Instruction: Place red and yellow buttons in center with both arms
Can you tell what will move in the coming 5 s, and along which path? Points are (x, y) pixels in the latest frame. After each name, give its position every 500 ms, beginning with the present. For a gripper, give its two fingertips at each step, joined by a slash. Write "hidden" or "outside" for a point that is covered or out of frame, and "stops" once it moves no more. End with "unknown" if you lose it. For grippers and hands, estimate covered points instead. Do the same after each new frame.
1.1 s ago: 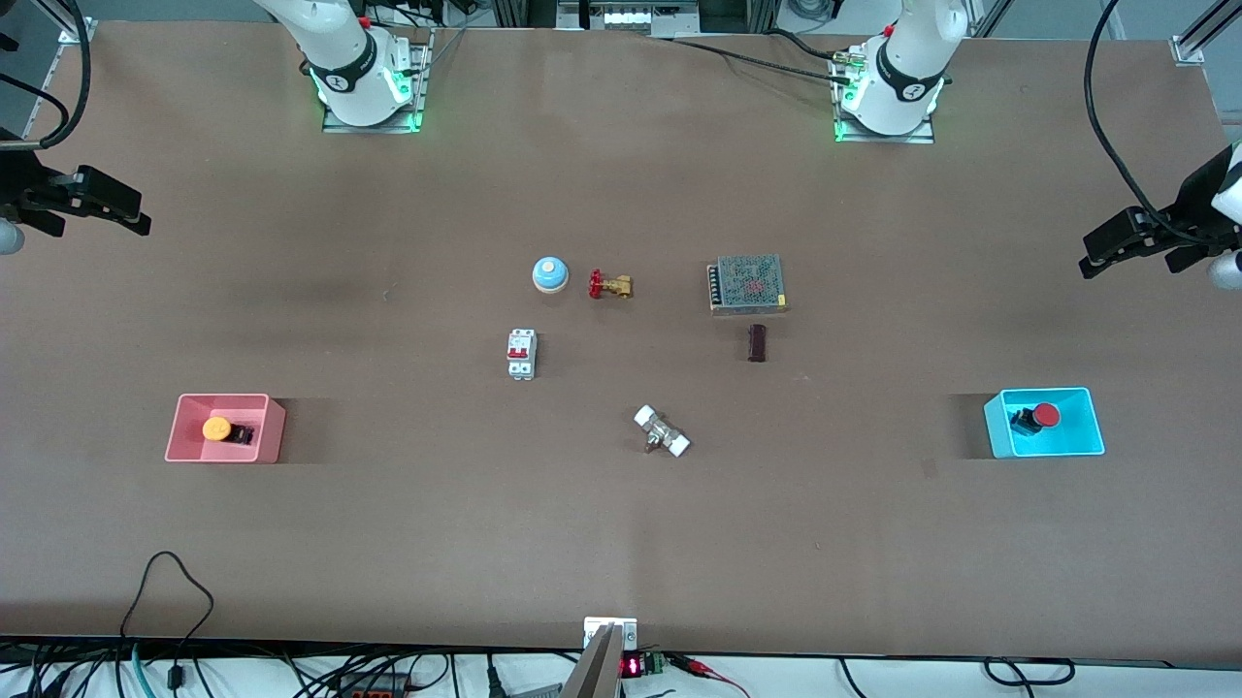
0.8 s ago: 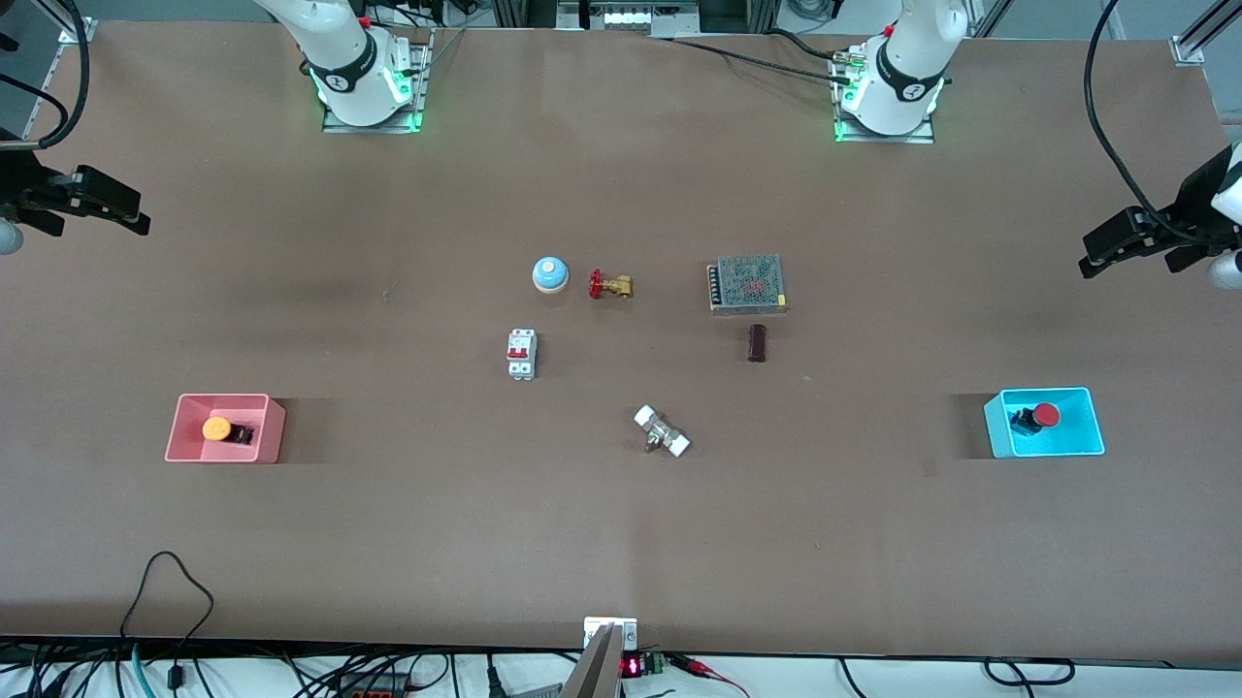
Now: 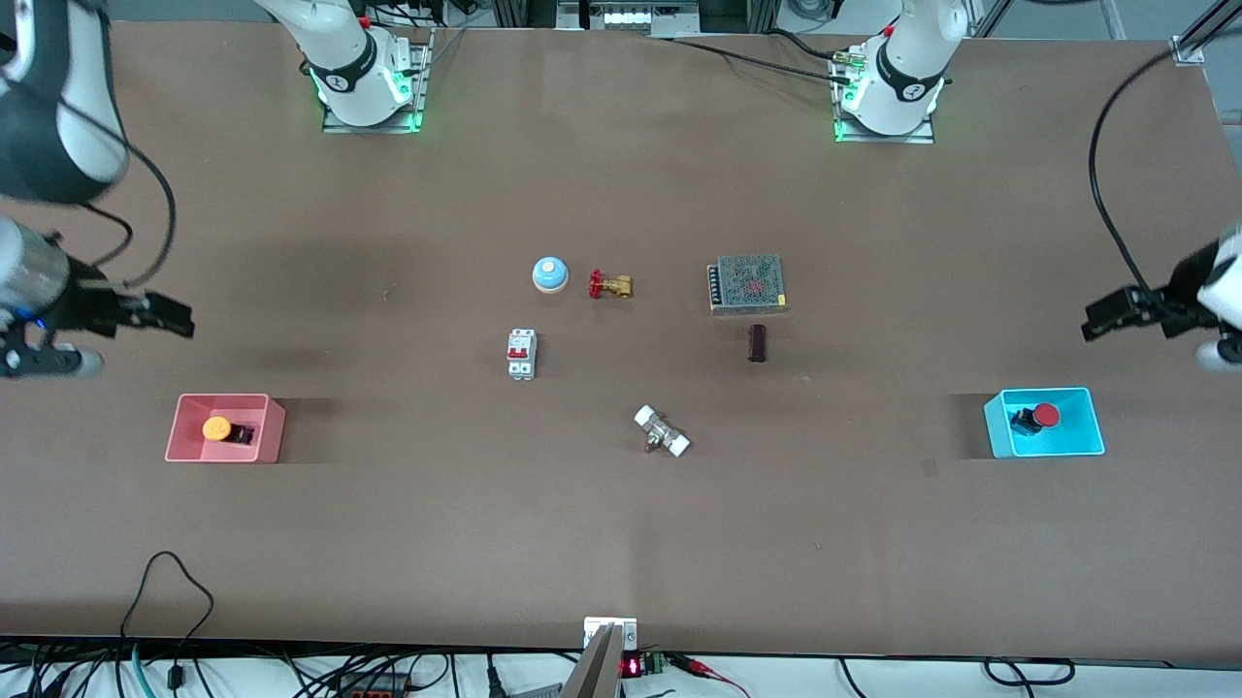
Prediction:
yellow push button: (225, 430) (225, 430) (225, 430) (225, 430) (225, 430) (225, 430) (223, 431) (219, 427) (257, 408) (357, 390) (428, 384)
red push button: (1036, 417) (1036, 417) (1036, 417) (1036, 417) (1042, 418) (1060, 421) (1040, 421) (938, 420) (865, 413) (836, 412) (819, 411)
robot's left gripper: (1087, 334)/(1161, 332) (1096, 396)/(1163, 397) (1041, 413)/(1097, 414) (1025, 415)/(1074, 416) (1029, 414)/(1054, 415) (1053, 417)/(1079, 417) (1033, 417)/(1060, 418) (923, 415)/(948, 413) (839, 411)/(862, 408) (809, 410)/(832, 407) (815, 422)/(858, 413)
robot's right gripper: (115, 332)/(186, 332) (142, 396)/(206, 395) (174, 429)/(233, 427) (186, 433)/(243, 431) (190, 432)/(246, 430) (198, 432)/(247, 430) (215, 432)/(237, 431) (192, 430)/(215, 429) (260, 406)/(286, 405) (369, 383)/(392, 383) (410, 385)/(432, 387)

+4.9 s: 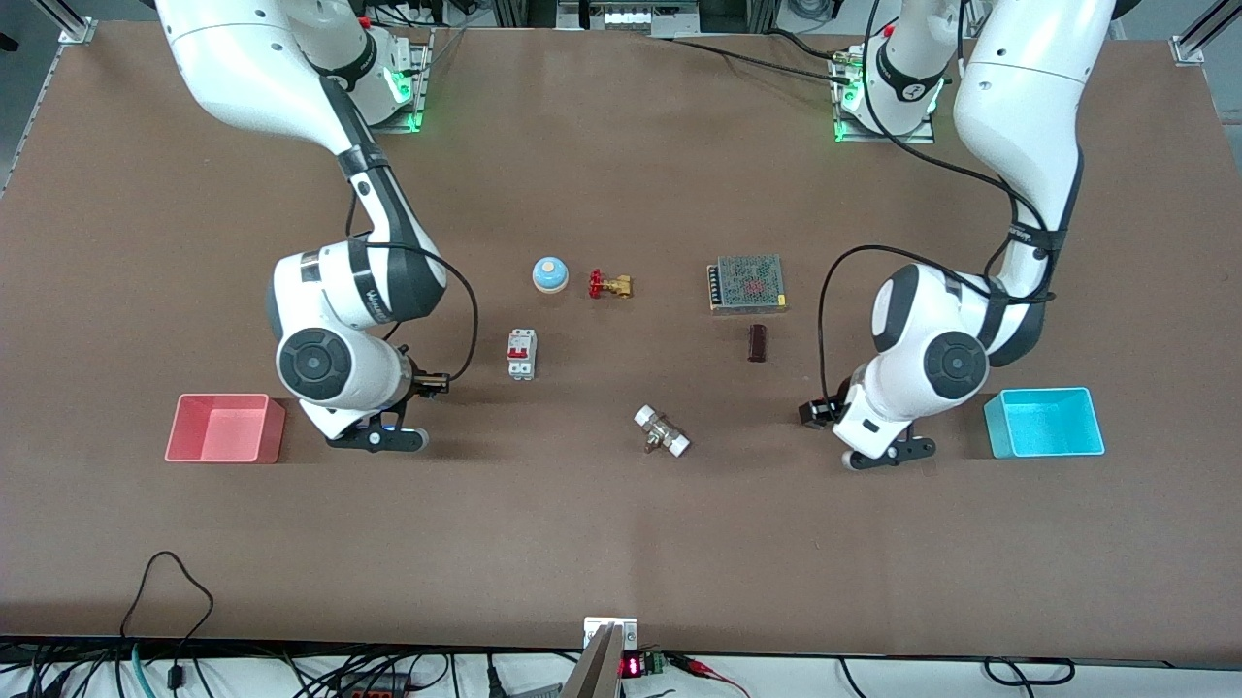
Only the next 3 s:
yellow push button: (425, 384) (447, 386) stops
robot's left gripper: (810, 418)/(850, 410) (890, 431)/(943, 416) (946, 409)/(1005, 398) (1031, 344)/(1099, 338) (1071, 302)/(1146, 299) (1087, 283)/(1168, 281) (1086, 283)/(1167, 280)
robot's right gripper: (407, 385)/(429, 386) (427, 388)/(448, 389) (439, 388)/(461, 389) (408, 395)/(462, 398) (318, 349)/(385, 356) (135, 315)/(207, 323) (69, 268)/(144, 268)

